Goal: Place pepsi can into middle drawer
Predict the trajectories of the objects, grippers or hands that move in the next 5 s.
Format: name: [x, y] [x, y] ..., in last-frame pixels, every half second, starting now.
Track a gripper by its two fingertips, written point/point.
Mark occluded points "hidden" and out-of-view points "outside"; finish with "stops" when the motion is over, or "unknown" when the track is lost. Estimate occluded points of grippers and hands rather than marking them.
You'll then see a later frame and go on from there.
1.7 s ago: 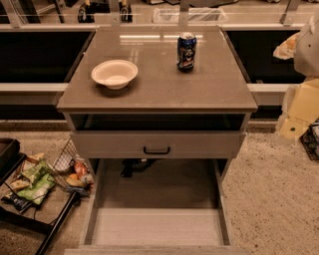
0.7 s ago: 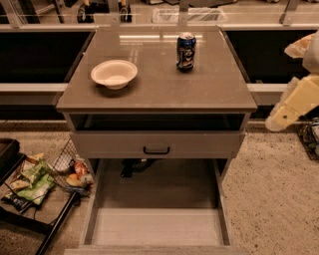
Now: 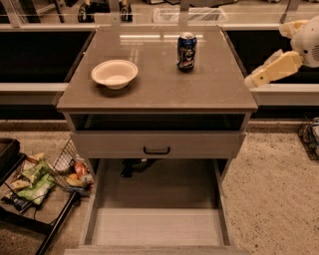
blue pepsi can: [186, 52] [186, 52] [186, 52] [186, 52] [186, 52] [186, 52] [187, 52] [194, 47] [211, 34] [236, 36] [253, 76]
robot gripper with yellow fingers: [248, 83]/[281, 29] [240, 74]/[272, 26] [221, 66]/[251, 26] [199, 59]/[227, 27] [182, 56]/[209, 28] [173, 52]/[196, 32] [173, 49]/[189, 35] [181, 43]/[191, 31] [198, 31]/[209, 15] [220, 32]/[233, 15] [235, 74]/[250, 54]

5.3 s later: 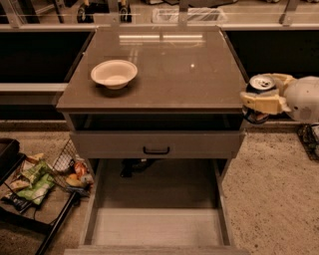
blue pepsi can: [259, 99] [257, 110] [250, 114] [236, 144] [216, 180] [199, 189] [194, 189] [171, 194] [153, 199] [139, 204] [134, 208]
robot gripper with yellow fingers: [242, 97]/[258, 77] [241, 108]/[255, 89] [235, 113]/[248, 93] [223, 143]/[234, 125] [204, 181]/[213, 163] [188, 191]/[196, 172] [184, 192]/[191, 173] [161, 197]/[166, 178] [143, 204]/[148, 184] [130, 210]/[133, 190] [125, 216]/[127, 196]

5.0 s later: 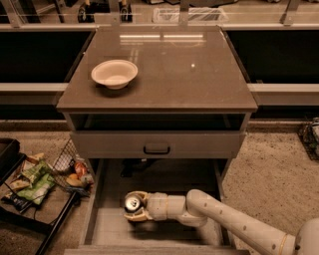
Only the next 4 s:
robot gripper with yellow fingers: [125, 216]/[127, 196] [124, 216]/[126, 195] [123, 216]/[125, 194] [125, 219]/[127, 192] [130, 224]/[134, 186] [136, 230]/[142, 180] [149, 234]/[154, 177] [171, 212]/[177, 149] [193, 191]/[201, 122]

